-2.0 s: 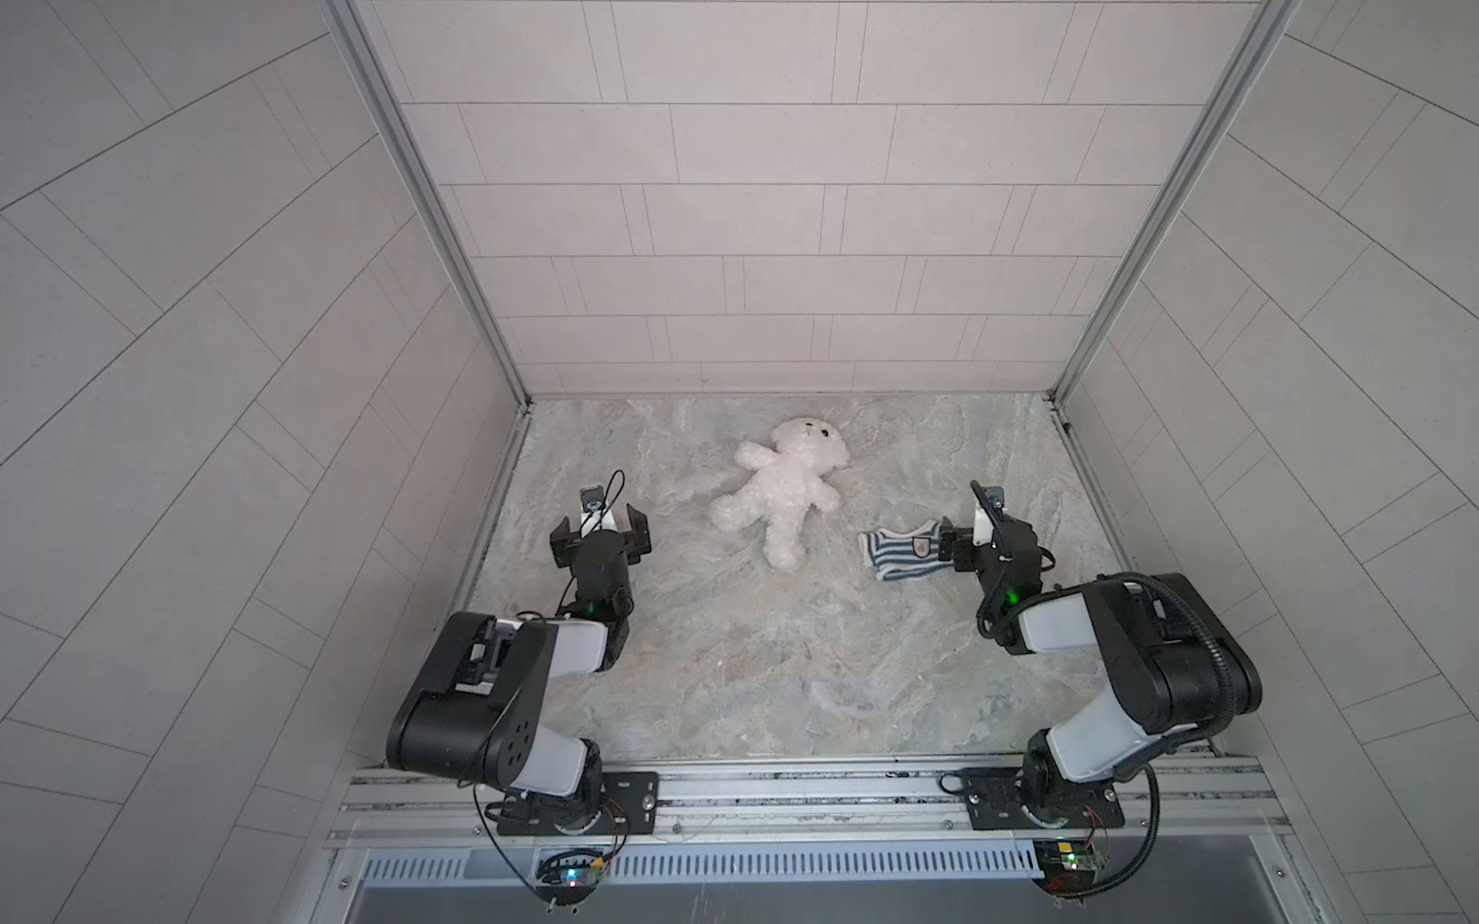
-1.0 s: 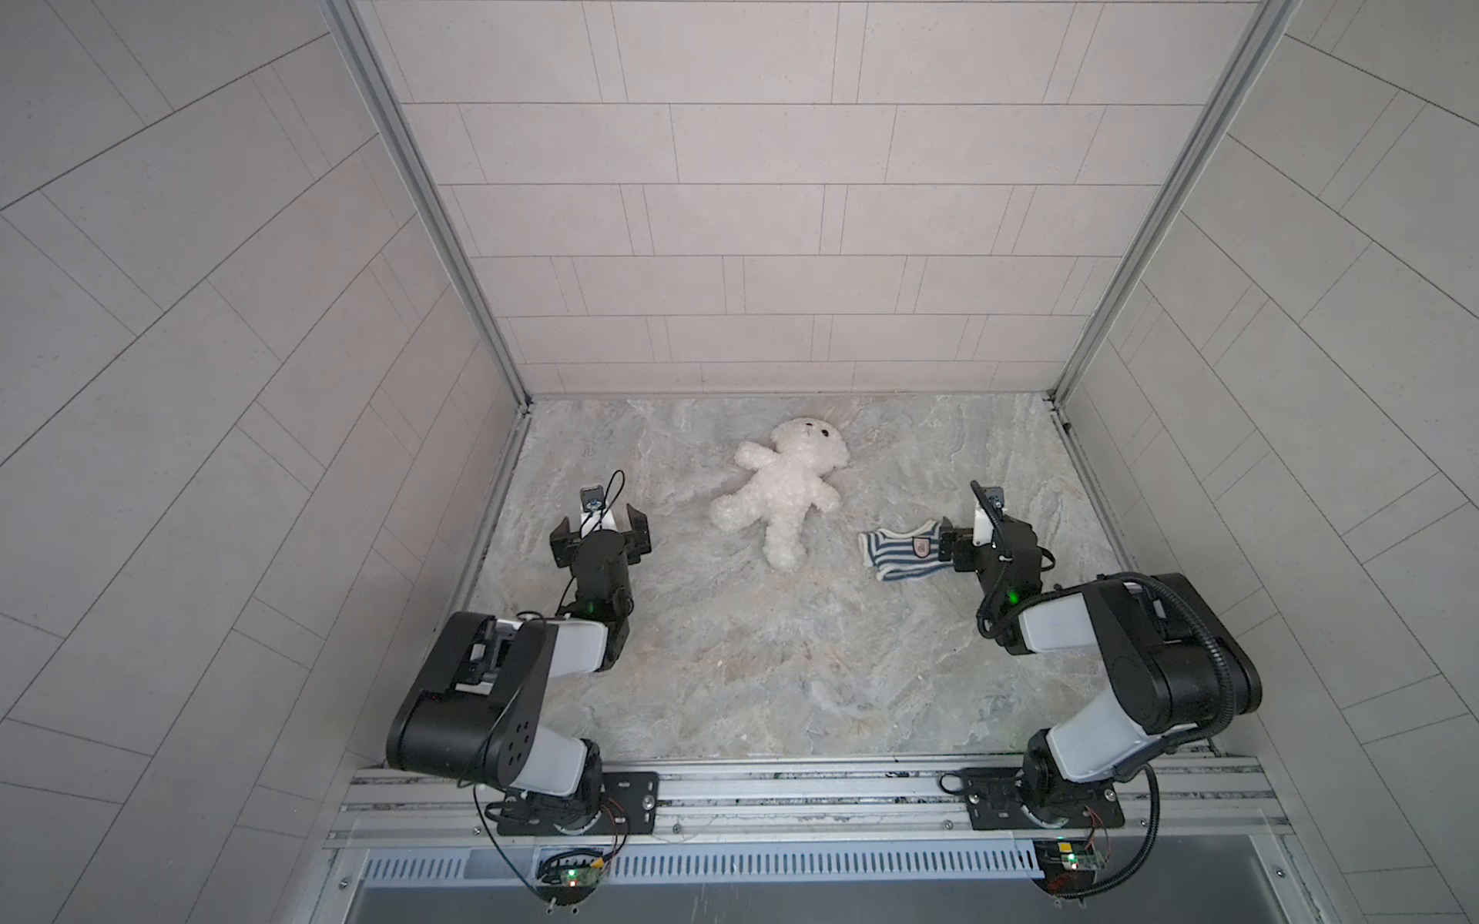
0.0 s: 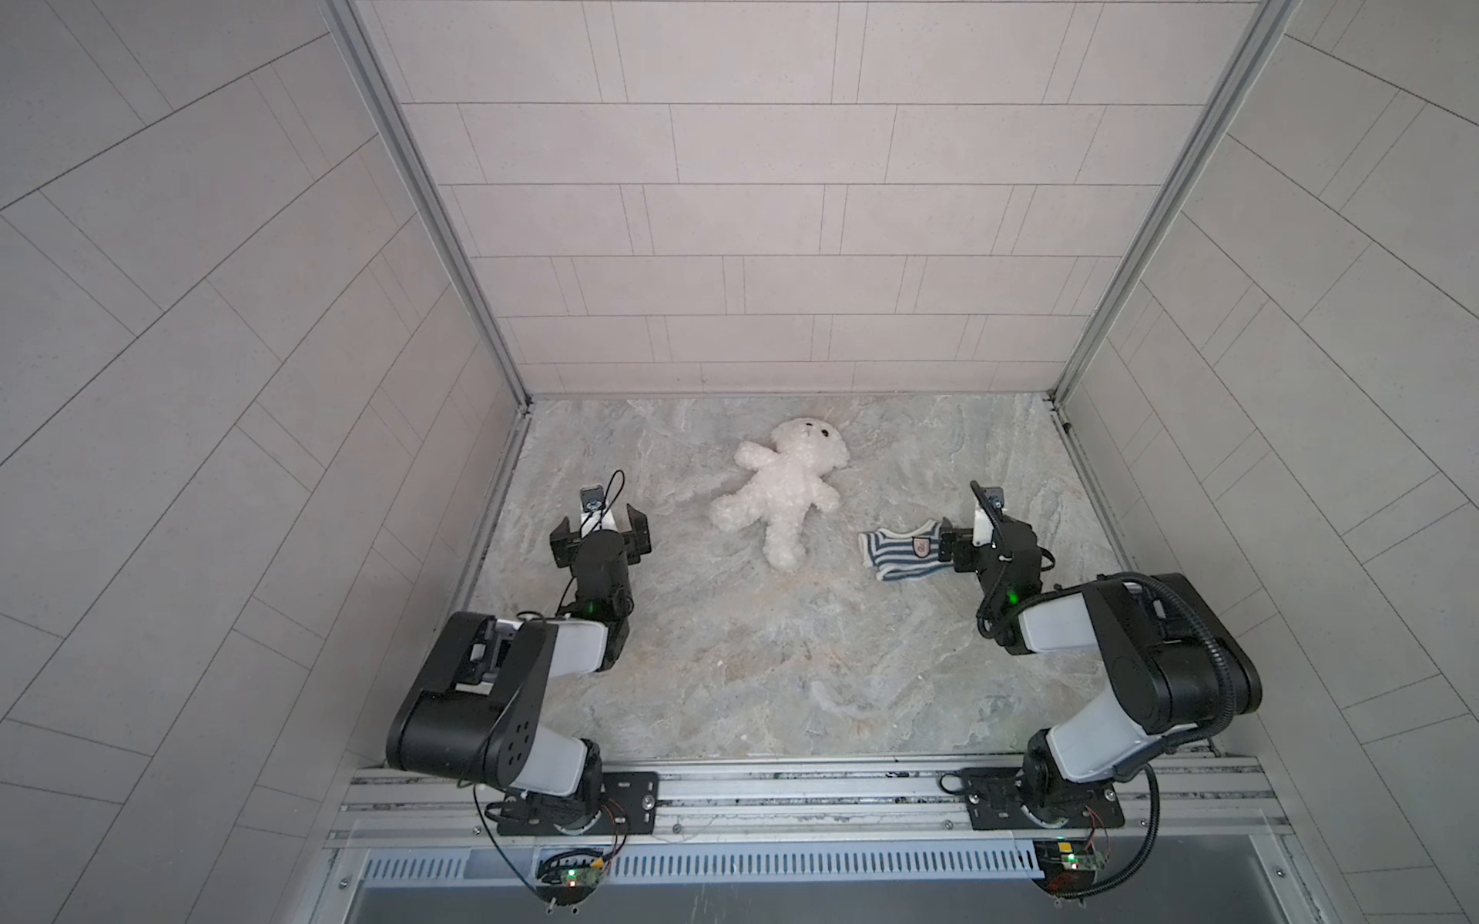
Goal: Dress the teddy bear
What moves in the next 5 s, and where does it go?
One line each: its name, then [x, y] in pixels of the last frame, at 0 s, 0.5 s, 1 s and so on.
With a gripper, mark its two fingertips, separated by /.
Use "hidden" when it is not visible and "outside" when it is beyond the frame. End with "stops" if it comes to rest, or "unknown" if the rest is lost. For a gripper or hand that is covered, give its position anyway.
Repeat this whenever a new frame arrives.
white teddy bear: [783, 487] [783, 487] [783, 487] [783, 487] [783, 487] [782, 488] [779, 492] [772, 502] [735, 558] [726, 576] [724, 584]
blue and white striped sweater: [915, 550] [915, 550] [915, 550] [915, 550] [915, 550] [915, 550] [915, 550] [915, 550] [915, 550] [885, 545] [850, 539]
left gripper: [564, 517]/[631, 504] [564, 517]/[631, 504] [563, 517]/[630, 503] [575, 504]/[637, 494] [689, 455]/[718, 472] [765, 431]/[774, 465] [765, 456]/[779, 487] [759, 487]/[777, 514] [713, 555]/[731, 576] [699, 581]/[717, 599] [691, 595]/[710, 614]
right gripper: [945, 520]/[1003, 517] [945, 520]/[1003, 517] [946, 519]/[1004, 517] [949, 514]/[1003, 515] [926, 506]/[950, 527] [905, 508]/[910, 542] [887, 528]/[894, 560] [872, 546]/[881, 575] [876, 556]/[883, 573] [839, 557]/[846, 573] [798, 529]/[802, 545]

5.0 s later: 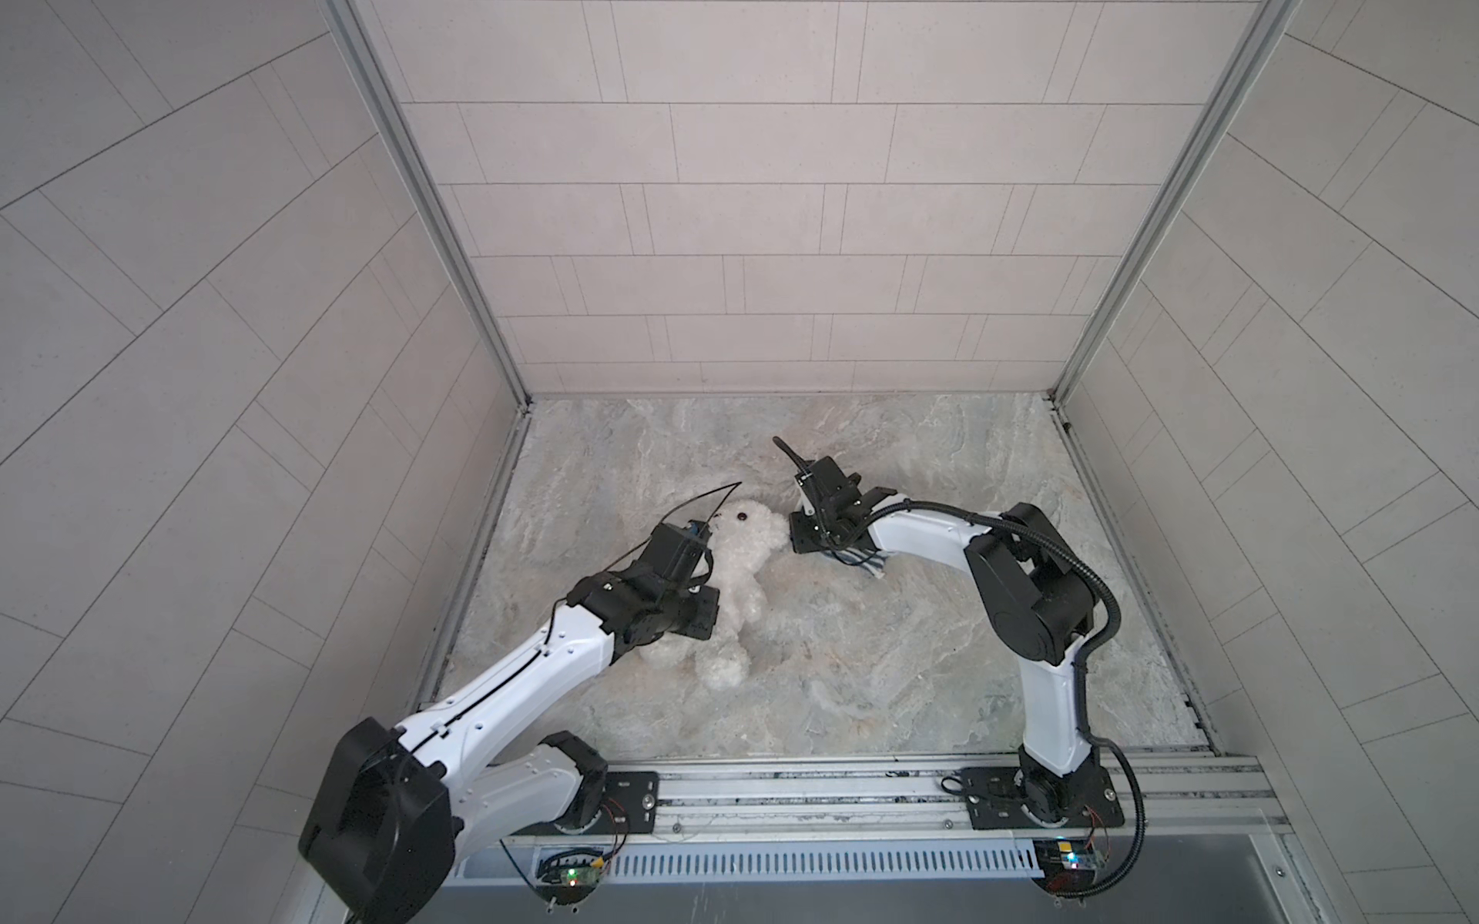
white teddy bear: [723, 584] [739, 601] [767, 649] [767, 651] [767, 651] [766, 651] [766, 651] [760, 647] [734, 625] [721, 620] [717, 621]
left gripper: [691, 596]/[709, 614] [709, 612]/[726, 631] [749, 649]/[763, 668] [770, 631]/[795, 668] [783, 610]/[813, 647] [778, 617]/[803, 648] [772, 625]/[792, 648] [759, 628]/[776, 646] [720, 615]/[737, 630] [702, 613]/[718, 626] [699, 614]/[715, 628]
right gripper: [795, 527]/[800, 543] [811, 497]/[818, 515] [846, 506]/[853, 520] [827, 545]/[834, 559] [869, 543]/[876, 552] [875, 542]/[881, 551] [880, 541]/[886, 550] [877, 539]/[883, 549] [838, 528]/[848, 546] [824, 523]/[837, 545] [826, 523]/[839, 545]

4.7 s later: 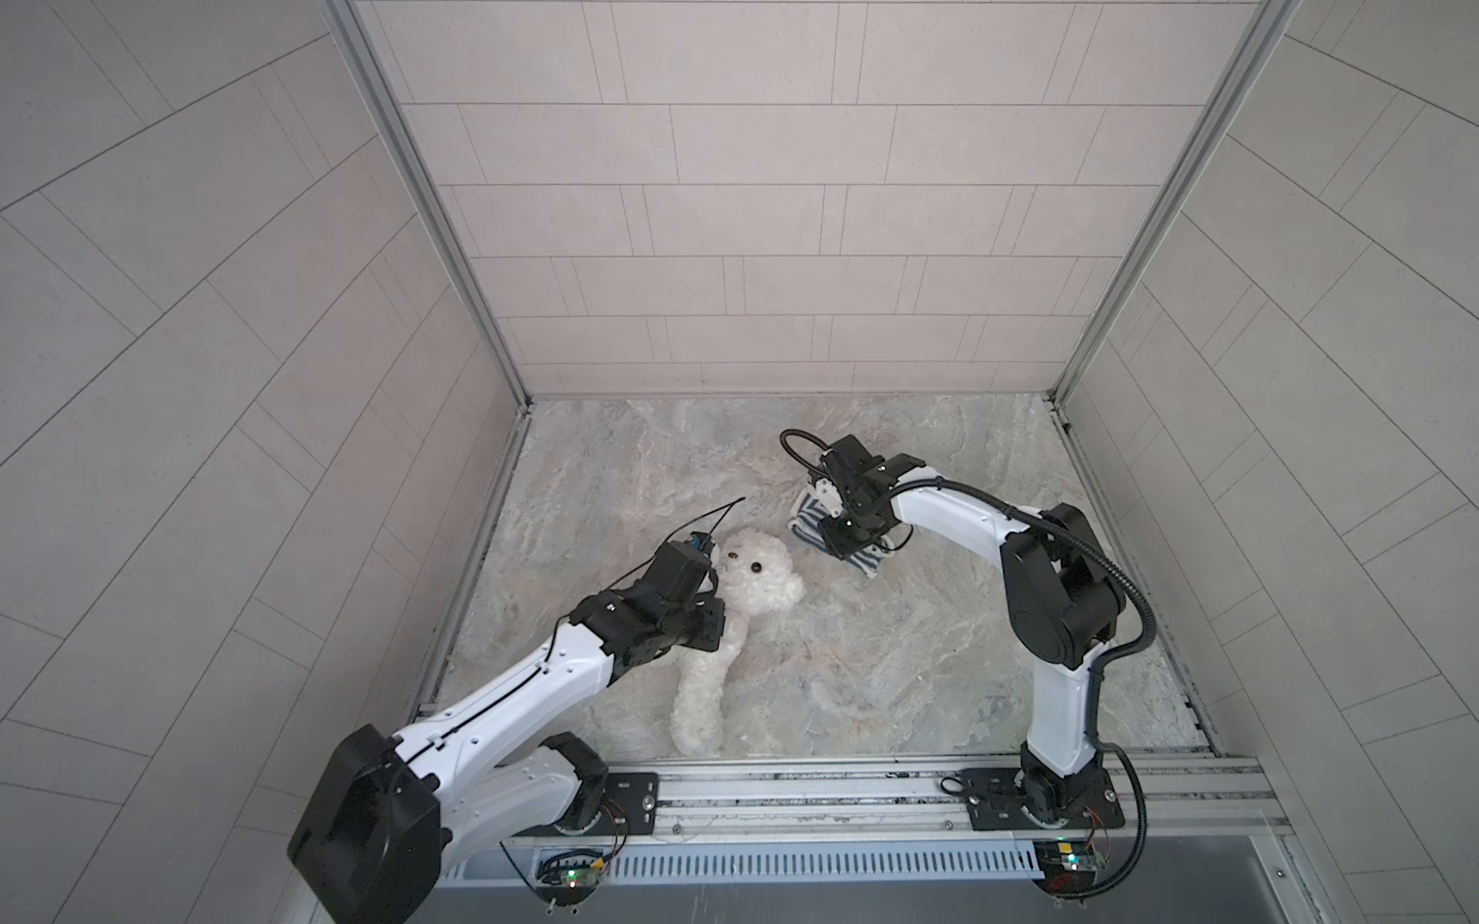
blue and white striped sweater: [839, 531] [839, 531] [839, 531] [837, 533] [826, 543] [808, 559] [797, 569] [792, 570] [789, 562] stops
left gripper: [700, 614]/[716, 628] [698, 614]/[714, 628] [695, 614]/[711, 628] [694, 616]/[710, 630] [701, 623]/[717, 636] [711, 625]/[728, 636] [716, 615]/[734, 627] [725, 606]/[738, 622] [740, 597]/[739, 625] [749, 591]/[739, 627] [751, 590]/[737, 628]
right gripper: [825, 522]/[839, 545] [827, 523]/[840, 544] [829, 524]/[841, 543] [831, 527]/[841, 546] [827, 539]/[836, 555] [810, 552]/[818, 565] [782, 555]/[792, 565] [759, 551]/[770, 558] [750, 536]/[760, 544] [743, 527]/[752, 536] [741, 527]/[751, 536]

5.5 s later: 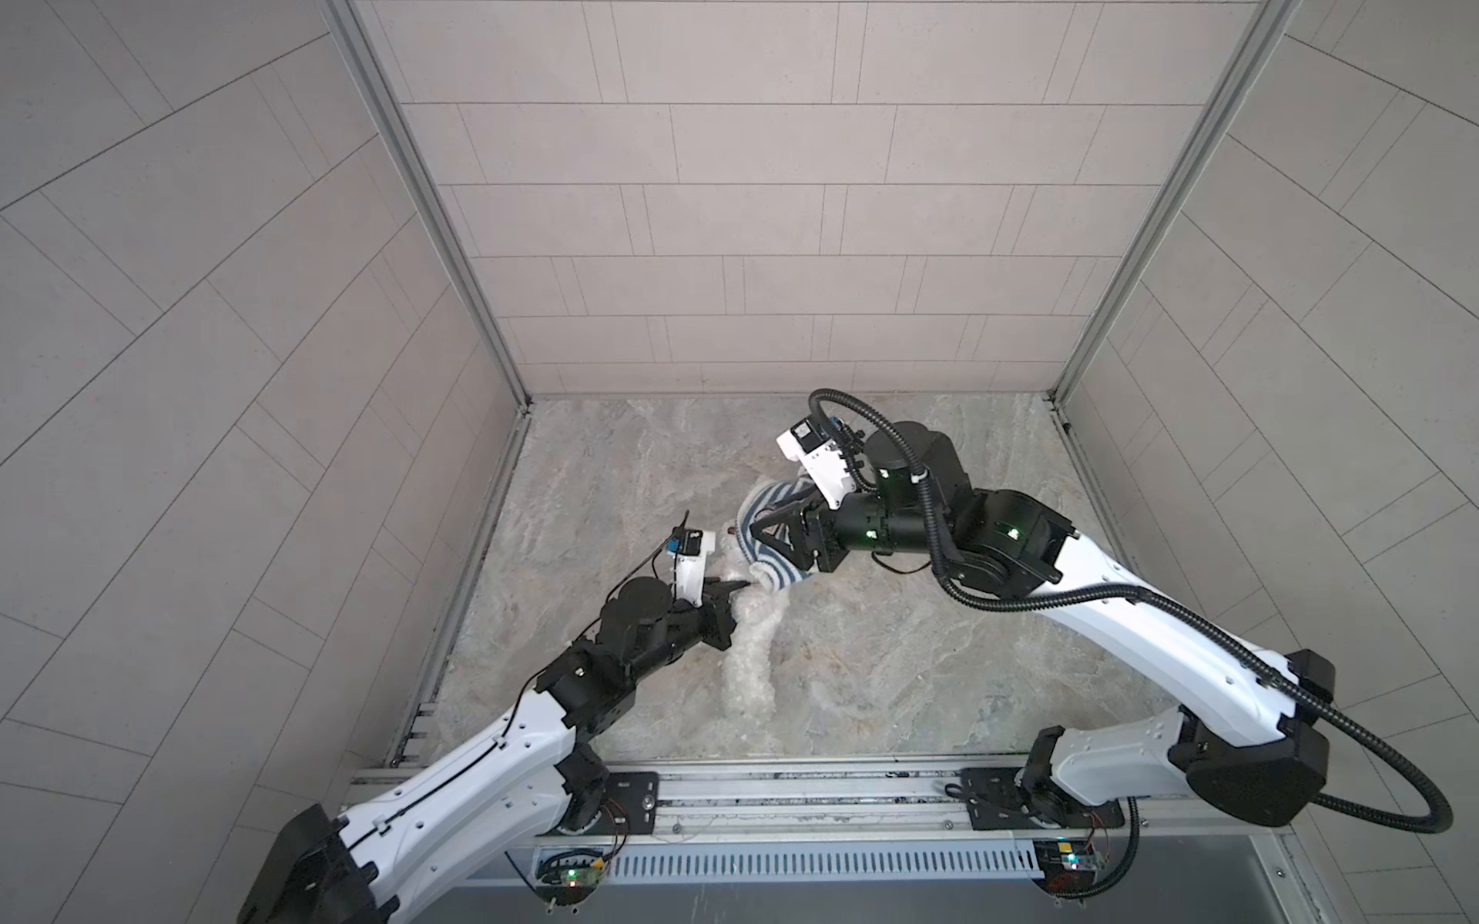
white teddy bear: [746, 598] [746, 596] [749, 600] [751, 604] [749, 605] [749, 605] [783, 565] [808, 529] [806, 529] [803, 537] [802, 541]
blue and white striped sweater: [776, 534] [772, 527] [779, 534] [785, 541] [780, 543] [779, 547] [802, 540] [817, 528] [814, 531] [809, 539] [806, 543]
left gripper: [749, 582]/[737, 624] [744, 582]/[733, 624] [747, 588]/[734, 629] [750, 593]/[736, 634] [749, 595]/[736, 635] [747, 597]/[733, 637] [734, 591]/[752, 618] [742, 562]/[759, 573] [762, 540]/[763, 547] [772, 538]/[772, 545] [775, 539]/[775, 546]
right gripper: [751, 527]/[760, 536] [804, 527]/[809, 534] [797, 524]/[802, 532] [793, 525]/[797, 534] [783, 527]/[790, 542] [787, 531]/[793, 548] [812, 520]/[817, 535] [817, 511]/[821, 523] [804, 520]/[809, 532] [798, 531]/[803, 543] [799, 537]/[803, 549]

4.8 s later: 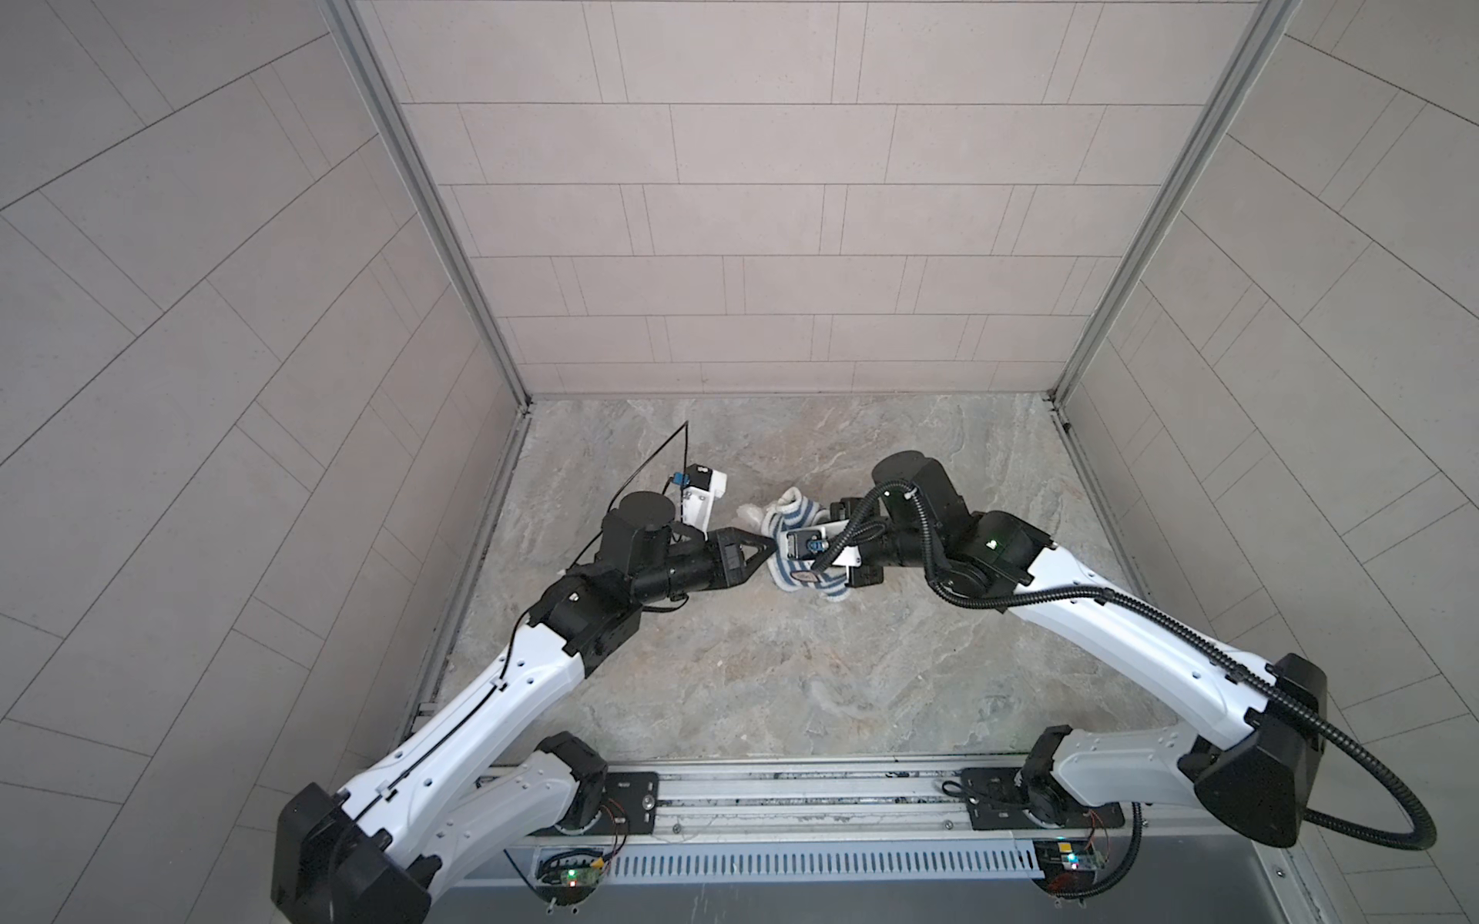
white teddy bear: [802, 541] [803, 543] [804, 547] [800, 545] [800, 550] [806, 559] [807, 560] [812, 550] [812, 515] [813, 507] [819, 501]
blue and white striped sweater: [806, 543] [803, 544] [793, 545] [788, 547] [790, 545] [796, 543] [800, 544] [804, 537] [810, 487] stops
left gripper: [776, 541]/[776, 547] [764, 532]/[764, 539] [739, 515]/[739, 522] [735, 557]/[735, 564] [753, 559]/[753, 566] [762, 571]/[762, 578] [767, 576]/[767, 583] [763, 575]/[770, 583] [758, 543]/[791, 554] [791, 528]/[817, 539] [813, 525]/[830, 533]
right gripper: [797, 536]/[802, 547] [804, 540]/[808, 551] [813, 543]/[818, 554] [813, 531]/[818, 543] [809, 522]/[813, 534] [814, 505]/[819, 516] [817, 499]/[822, 511] [825, 497]/[829, 509] [831, 476]/[835, 488] stops

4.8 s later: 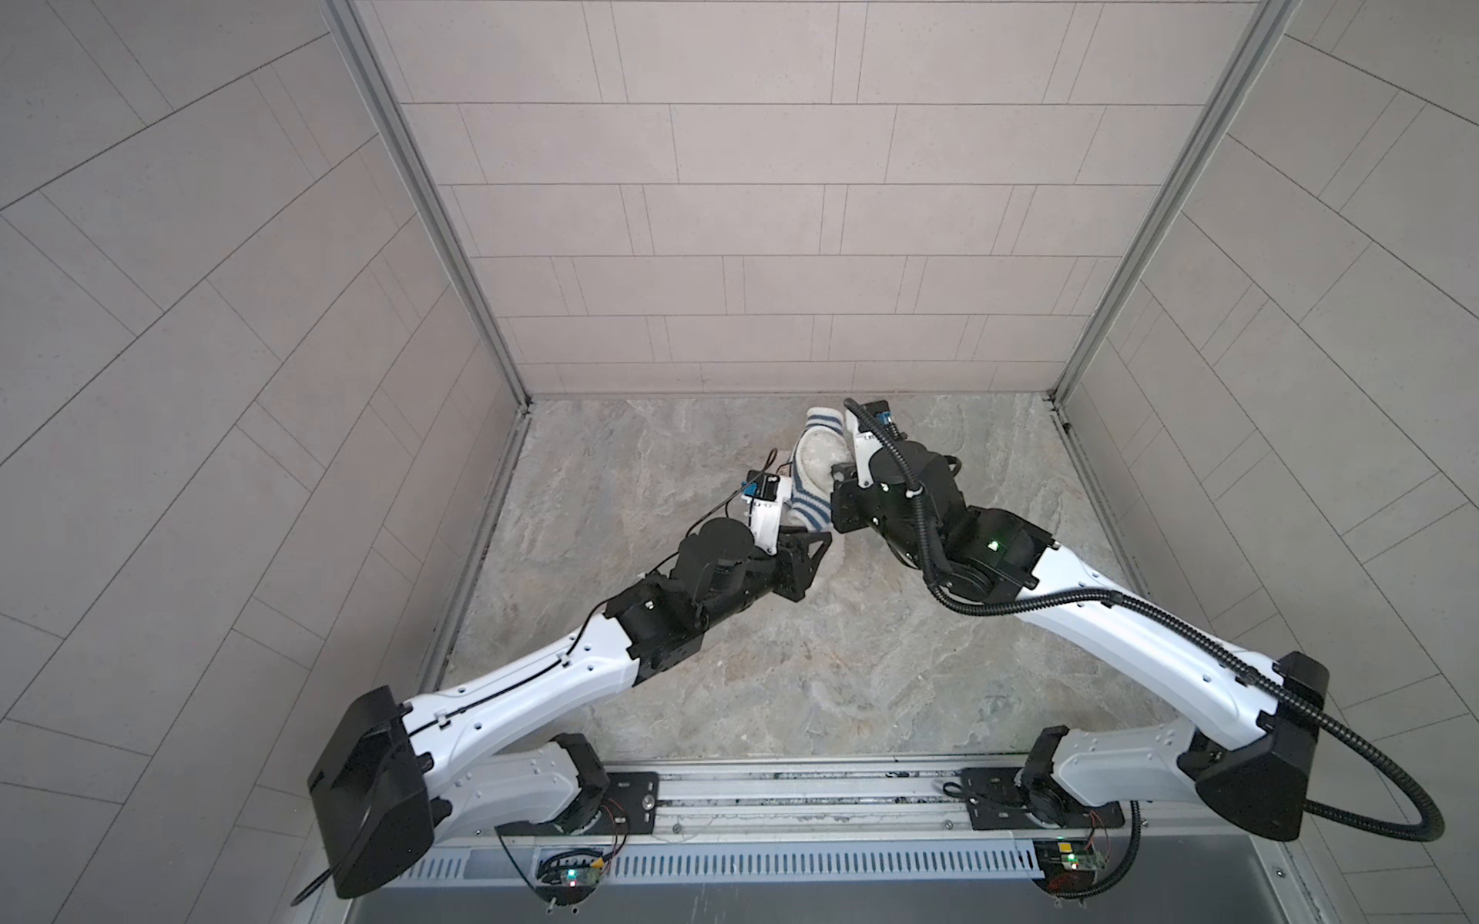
white teddy bear: [818, 501] [820, 501] [826, 507] [833, 517] [822, 521] [814, 535] [813, 553] stops
blue and white striped sweater: [816, 478] [818, 480] [825, 490] [835, 505] [827, 516] [816, 536] [818, 559] [824, 567] [823, 568] stops
left gripper: [809, 527]/[832, 536] [818, 523]/[828, 528] [837, 548]/[844, 553] [860, 571]/[867, 576] [829, 577]/[857, 600] [781, 559]/[810, 584] [762, 532]/[772, 545] [770, 531]/[771, 539] [771, 545]/[771, 552] [758, 557]/[758, 564] [752, 561]/[752, 568]
right gripper: [832, 469]/[837, 480] [836, 471]/[840, 482] [844, 475]/[849, 486] [851, 485]/[856, 497] [847, 498]/[853, 508] [839, 513]/[845, 523] [839, 525]/[844, 536] stops

